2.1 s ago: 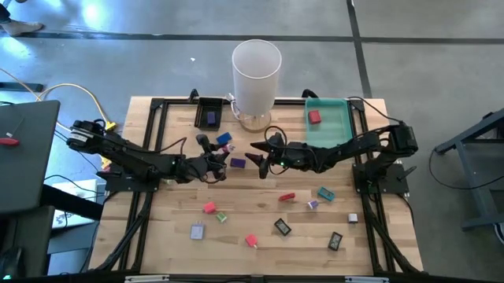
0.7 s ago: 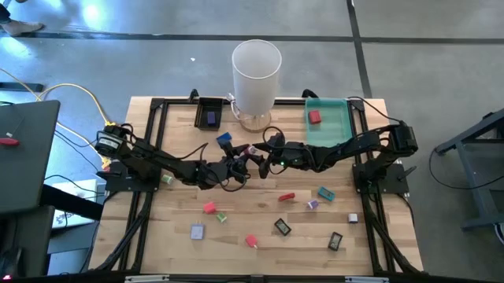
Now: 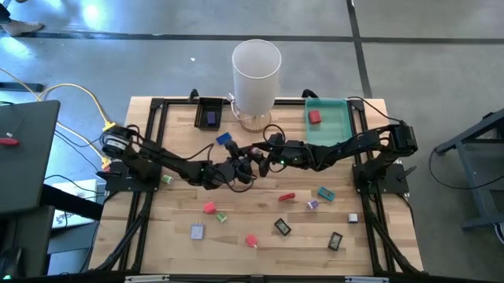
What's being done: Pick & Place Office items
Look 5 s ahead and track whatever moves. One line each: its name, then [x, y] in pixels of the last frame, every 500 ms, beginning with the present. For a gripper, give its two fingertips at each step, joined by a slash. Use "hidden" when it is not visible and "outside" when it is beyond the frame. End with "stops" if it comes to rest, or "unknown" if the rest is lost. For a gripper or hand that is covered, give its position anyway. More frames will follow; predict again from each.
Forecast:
small pink and white stamp: [254, 150] [255, 150] [256, 151] [259, 152] [281, 149] [313, 141] [319, 126] [319, 123] stops
robot's left gripper: [254, 147]/[256, 152] [254, 145]/[256, 150] [255, 145]/[257, 153] [254, 146]/[258, 154] [251, 153]/[254, 161] [251, 166]/[252, 175] [251, 171]/[251, 180] stops
robot's right gripper: [247, 153]/[252, 145] [248, 155]/[253, 147] [249, 155]/[251, 150] [253, 156]/[256, 151] [277, 147]/[281, 143] [316, 132]/[322, 129] [323, 122]/[329, 120] stops

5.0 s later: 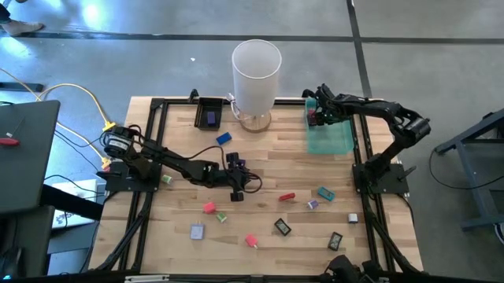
robot's right gripper: [321, 121]/[327, 120] [321, 121]/[326, 120] [320, 121]/[326, 120] [317, 120]/[326, 119] [312, 112]/[322, 108] [298, 152]/[300, 144] [300, 190]/[299, 180] [299, 196]/[298, 184] [292, 199]/[290, 188] [291, 198]/[290, 192] [290, 196]/[290, 194]

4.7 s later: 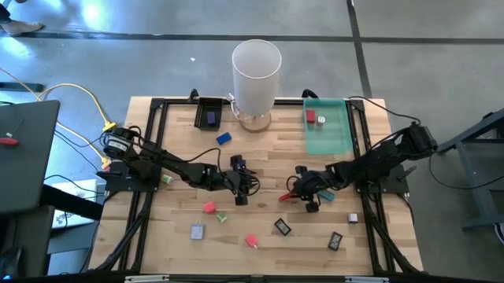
flat red rectangular case: [287, 197] [285, 193] [283, 190] [276, 187] [270, 184] [264, 181] [262, 183] [261, 184] [259, 184] [254, 182] [250, 179]
robot's left gripper: [257, 173]/[258, 183] [256, 174]/[258, 183] [259, 179]/[258, 190] [259, 175]/[260, 191] [259, 171]/[258, 186] [263, 172]/[261, 185] [266, 175]/[263, 187] [266, 178]/[264, 187] [266, 180]/[264, 186] [261, 171]/[261, 179] [252, 174]/[253, 181]
robot's right gripper: [291, 197]/[290, 194] [290, 194]/[289, 192] [287, 190]/[286, 188] [282, 189]/[281, 187] [274, 187]/[274, 185] [268, 184]/[267, 182] [266, 186]/[266, 184] [266, 186]/[266, 184] [267, 186]/[266, 183] [266, 183]/[265, 174] [269, 179]/[269, 169]

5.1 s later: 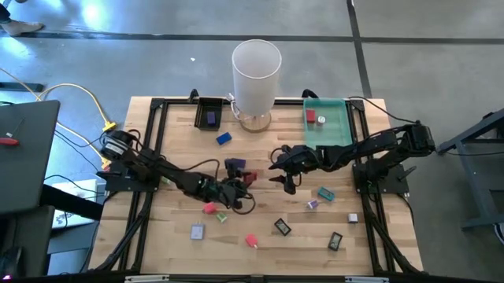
flat red rectangular case: [249, 178] [235, 163] [223, 144] [208, 129] [206, 118] [208, 115] stops
robot's left gripper: [251, 172]/[252, 180] [236, 156]/[238, 164] [222, 138]/[226, 145] [206, 124]/[212, 130] [201, 114]/[208, 118] [205, 111]/[211, 113] stops

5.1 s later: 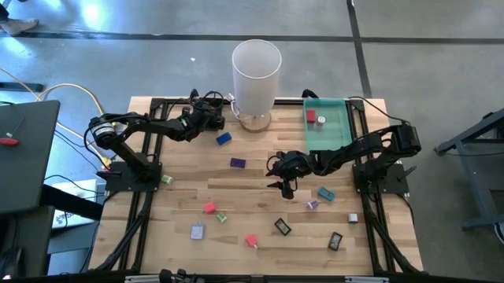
robot's left gripper: [207, 108]/[214, 110] [205, 107]/[212, 108] [205, 107]/[215, 109] [214, 107]/[224, 112] [218, 130]/[224, 142] [197, 157]/[199, 170] [186, 164]/[187, 176] [165, 168]/[166, 180] [167, 166]/[168, 178] [171, 167]/[174, 179] [168, 167]/[169, 180]

